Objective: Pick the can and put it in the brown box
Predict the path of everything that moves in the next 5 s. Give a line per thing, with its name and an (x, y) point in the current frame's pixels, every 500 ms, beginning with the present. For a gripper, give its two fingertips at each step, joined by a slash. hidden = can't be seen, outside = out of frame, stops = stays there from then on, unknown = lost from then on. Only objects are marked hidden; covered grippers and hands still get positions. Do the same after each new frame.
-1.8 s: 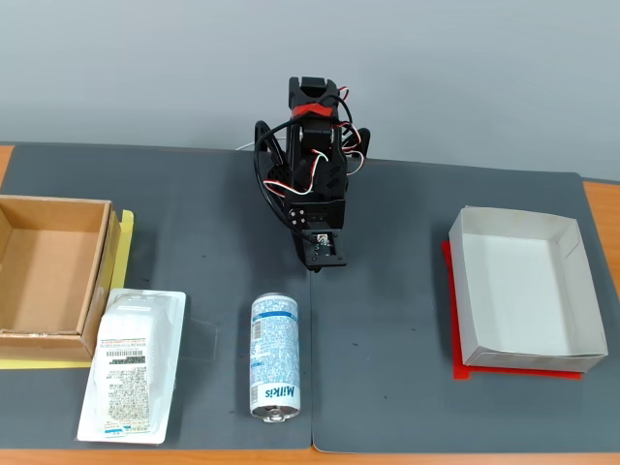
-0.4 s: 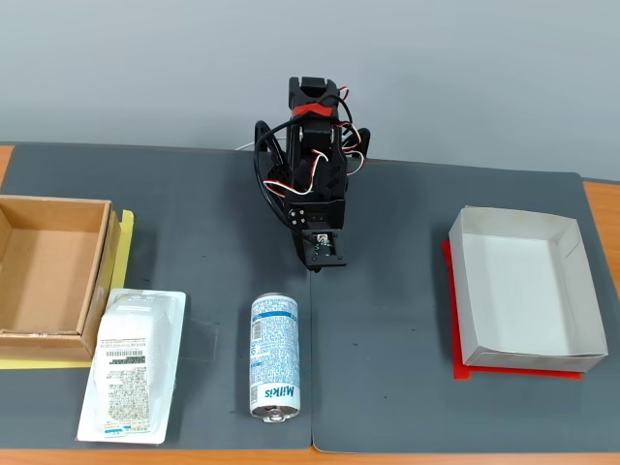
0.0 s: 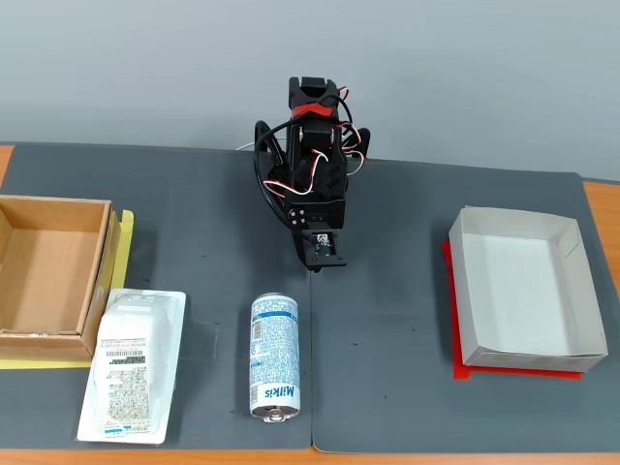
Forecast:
gripper: (313, 273)/(313, 273) (313, 273)/(313, 273) (315, 273)/(315, 273) (320, 281)/(320, 281) (312, 321)/(287, 320) (308, 333)/(253, 330) (307, 352)/(253, 349) (303, 367)/(251, 364) (301, 371)/(250, 368) (300, 371)/(250, 368) (292, 373)/(269, 371)

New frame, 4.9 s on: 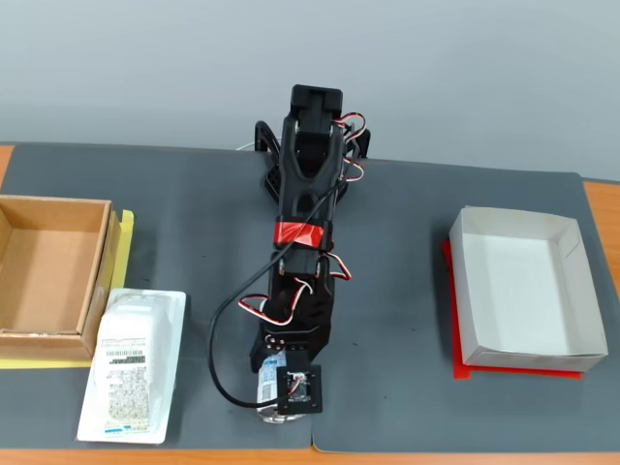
blue and white Milkis can: (283, 357) (233, 318) (182, 279) (125, 250) (56, 235) (24, 240) (44, 274) (48, 281) stops
gripper: (293, 373)/(267, 371) (290, 369)/(267, 368) (247, 321)/(220, 320) (117, 238)/(91, 233) (41, 244)/(15, 235) (13, 240)/outside (32, 244)/outside (72, 250)/(64, 246) (149, 240)/(145, 237) (233, 222)/(228, 220) (327, 226)/(322, 226)

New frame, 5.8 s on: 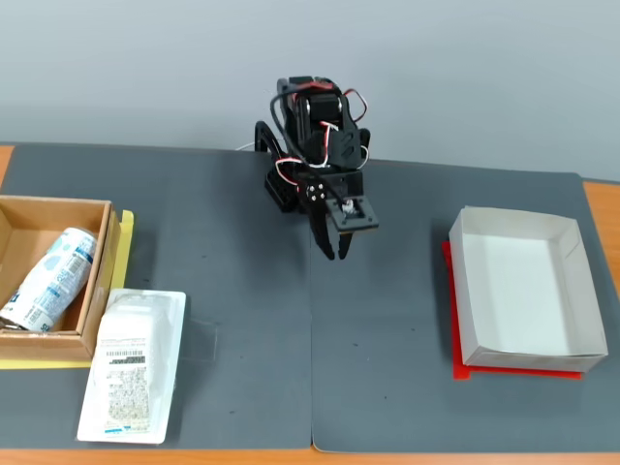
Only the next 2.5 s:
gripper: (339, 259)/(335, 260) (323, 270)/(320, 270) (307, 272)/(303, 272) (307, 272)/(303, 272) (313, 272)/(309, 272) (312, 272)/(309, 272)

